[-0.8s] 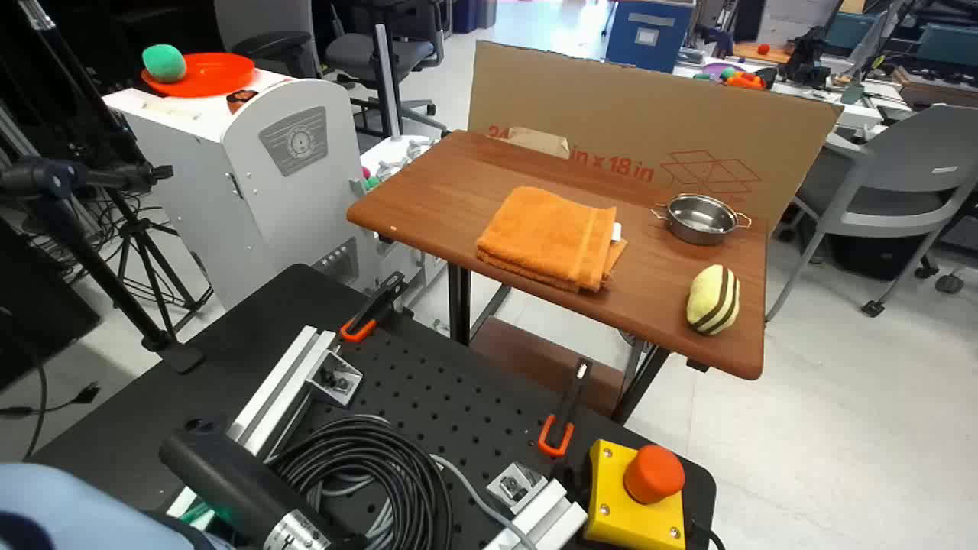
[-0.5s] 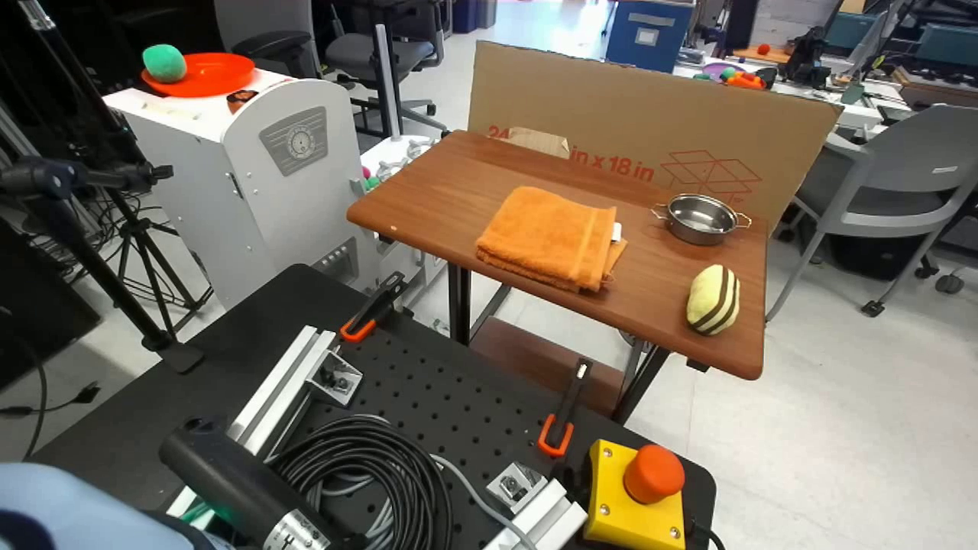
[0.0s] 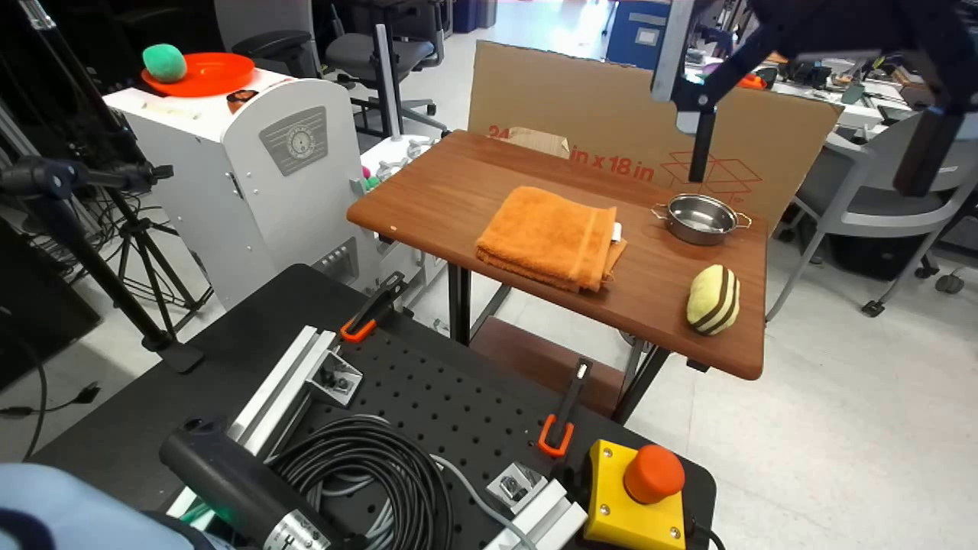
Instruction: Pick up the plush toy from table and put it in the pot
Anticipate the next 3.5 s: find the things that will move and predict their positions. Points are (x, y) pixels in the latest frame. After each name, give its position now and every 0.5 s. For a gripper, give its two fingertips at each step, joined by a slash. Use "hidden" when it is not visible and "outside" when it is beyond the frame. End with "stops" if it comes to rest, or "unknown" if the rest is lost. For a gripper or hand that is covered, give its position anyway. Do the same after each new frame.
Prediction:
yellow striped plush toy: (714, 299) (714, 299) (714, 299) (712, 299) (706, 288) (720, 226) (732, 192) (711, 198)
gripper: (902, 191)/(707, 181) (842, 230)/(721, 212) (798, 279)/(710, 250) (744, 307)/(672, 281) (721, 312)/(684, 300) (716, 241)/(703, 239) (741, 194)/(729, 193) (710, 208)/(699, 207)

